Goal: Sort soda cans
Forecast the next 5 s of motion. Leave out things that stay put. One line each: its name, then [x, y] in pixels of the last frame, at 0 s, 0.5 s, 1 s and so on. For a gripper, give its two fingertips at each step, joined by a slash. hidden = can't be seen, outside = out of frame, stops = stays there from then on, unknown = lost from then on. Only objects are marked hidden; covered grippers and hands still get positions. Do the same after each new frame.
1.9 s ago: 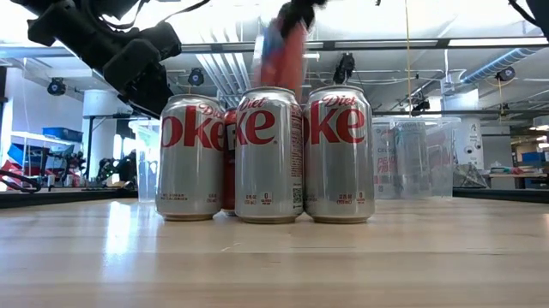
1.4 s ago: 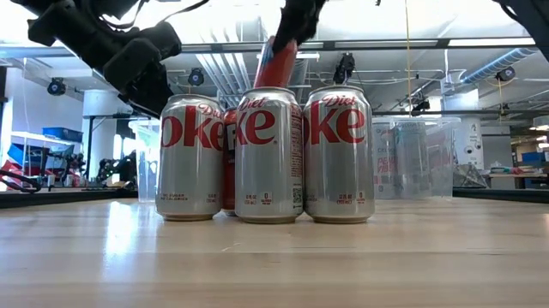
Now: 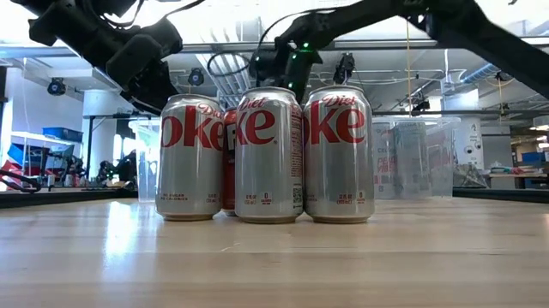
red Fanta can: [248, 163] [248, 163] [248, 163] [248, 163] [247, 163] [247, 163] [247, 163] [250, 162] [251, 160] [252, 157] [258, 150]
silver Diet Coke can: [269, 156] [269, 156] [269, 156] [269, 156] [269, 156] [269, 156] [270, 156] [275, 155] [283, 154] stops
silver Diet Coke can: [338, 155] [338, 155] [338, 155] [338, 155] [338, 155] [338, 155] [339, 155] [345, 155] [352, 155] stops
left gripper: [193, 115]/[183, 124] [194, 115]/[183, 123] [203, 107]/[190, 116] [209, 100]/[193, 109] [203, 107]/[187, 115] [210, 105]/[193, 112] [212, 100]/[194, 106] [209, 94]/[191, 100] [207, 95]/[190, 100] [204, 85]/[193, 93] [197, 63]/[201, 77]
right gripper: [268, 147]/[288, 147] [263, 143]/[288, 143] [262, 105]/[280, 102] [237, 73]/[244, 59] [238, 115]/[254, 120] [235, 132]/[257, 133] [234, 142]/[260, 141] [243, 140]/[260, 139] [252, 134]/[259, 132] [250, 129]/[261, 127] [255, 125]/[265, 124]

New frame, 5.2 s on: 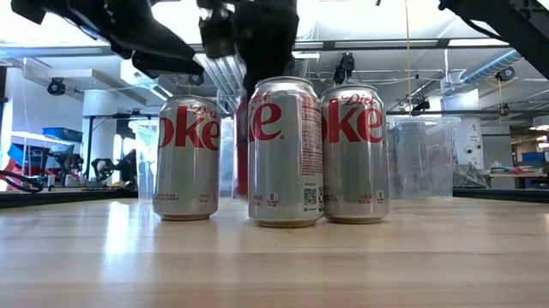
red Fanta can: [261, 147] hidden hidden hidden [311, 103] hidden hidden hidden hidden hidden hidden
left gripper: [195, 54]/[204, 71] [192, 56]/[201, 73] [188, 57]/[198, 75] [186, 62]/[196, 78] [186, 62]/[196, 78] [187, 62]/[197, 78] [188, 62]/[198, 78] [190, 63]/[198, 79] [201, 59]/[204, 75] [224, 49]/[218, 65] [211, 57]/[205, 80]
right gripper: [256, 124]/[267, 122] [276, 117]/[287, 114] [295, 109]/[307, 106] [303, 104]/[315, 101] [307, 104]/[324, 99] [304, 124]/[323, 122] [301, 132]/[322, 130] [298, 140]/[321, 139] [298, 131]/[319, 129] [302, 96]/[317, 89] [329, 75]/[338, 84]

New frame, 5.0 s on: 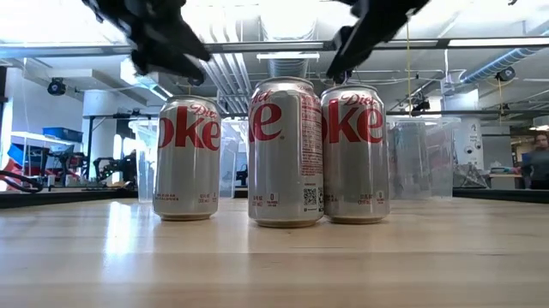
silver Diet Coke can: [188, 158] [188, 158] [188, 158] [193, 158] [198, 158] [206, 157] [226, 157] [229, 157] [223, 156] [216, 149] [210, 140]
left gripper: [211, 57]/[205, 80] [127, 47]/[110, 41] [130, 83]/[133, 103] [157, 107]/[147, 119] [184, 131]/[161, 135] [207, 133]/[178, 137] [237, 139]/[201, 138] [251, 140]/[208, 135] [249, 141]/[201, 130] [240, 136]/[196, 126] [229, 129]/[193, 123]
right gripper: [329, 75]/[338, 84] [379, 19]/[345, 57] [420, 45]/[377, 81] [429, 52]/[389, 82] [438, 59]/[401, 83] [444, 64]/[407, 84] [447, 63]/[405, 85] [449, 69]/[408, 91] [453, 79]/[412, 97] [433, 84]/[401, 94] [408, 87]/[386, 89]

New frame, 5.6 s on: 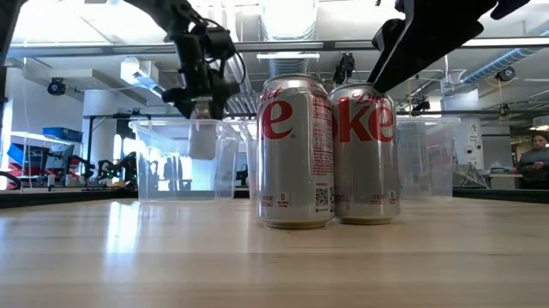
silver Diet Coke can: [202, 130] [203, 143] [203, 155] [202, 160] [201, 160] [205, 158] [206, 157] [206, 162] [205, 166] stops
clear plastic bin: [184, 160] [184, 160] [184, 160] [184, 160] [185, 160] [189, 159] [190, 159] [194, 159] [198, 158] stops
left gripper: [217, 121]/[189, 120] [220, 135]/[188, 134] [222, 146]/[188, 146] [220, 153]/[186, 153] [219, 155]/[186, 155] [223, 153]/[190, 152] [223, 151]/[190, 151] [222, 151]/[190, 151] [221, 151]/[190, 151] [220, 150]/[189, 151] [215, 145]/[184, 146]
right gripper: [377, 92]/[369, 82] [380, 64]/[383, 39] [381, 47]/[392, 11] [380, 45]/[393, 9] [379, 46]/[393, 9] [379, 46]/[392, 9] [378, 46]/[392, 9] [378, 48]/[393, 9] [378, 49]/[393, 10] [377, 49]/[394, 9] [377, 43]/[392, 6]

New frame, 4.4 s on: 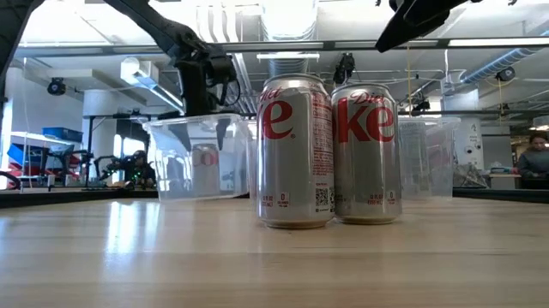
silver Diet Coke can: [205, 169] [205, 170] [204, 170] [203, 170] [203, 170] [199, 170] [194, 171] [193, 171] stops
clear plastic bin: [201, 157] [201, 158] [201, 158] [199, 158] [196, 158] [190, 157] [186, 159] stops
left gripper: [220, 151]/[190, 151] [216, 146]/[185, 147] [211, 141]/[181, 142] [206, 146]/[176, 145] [208, 144]/[179, 144] [203, 148]/[173, 146] [202, 146]/[171, 144] [203, 145]/[172, 143] [203, 144]/[171, 142] [205, 143]/[174, 142] [208, 142]/[177, 142]
right gripper: [377, 50]/[394, 10] [377, 44]/[393, 6] [376, 37]/[391, 3] [378, 37]/[394, 0] [380, 38]/[395, 0] [383, 44]/[399, 3] [382, 44]/[399, 3] [383, 45]/[400, 4] [384, 48]/[402, 7] [386, 53]/[403, 11] [384, 56]/[404, 13]

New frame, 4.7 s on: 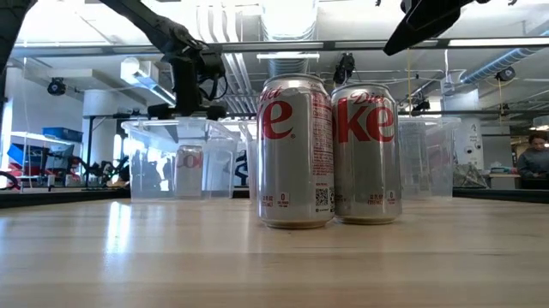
silver Diet Coke can: [365, 154] [365, 154] [365, 154] [365, 154] [365, 154] [365, 154] [365, 154] [365, 154] [365, 154] [365, 154] [371, 100]
left gripper: [207, 142]/[177, 142] [208, 142]/[177, 143] [193, 124]/[163, 122] [146, 120]/[117, 113] [129, 130]/[104, 122] [125, 136]/[100, 123] [123, 126]/[98, 115] [130, 60]/[113, 71] [163, 0]/[177, 24] [199, 5]/[203, 41] [237, 19]/[236, 54]
right gripper: [386, 54]/[403, 12] [383, 57]/[405, 13] [370, 53]/[382, 26] [365, 50]/[375, 28] [365, 50]/[375, 27] [364, 48]/[374, 26] [358, 55]/[364, 34] [339, 83]/[325, 74] [357, 74]/[342, 82] [371, 124]/[353, 117] [378, 89]/[359, 87]

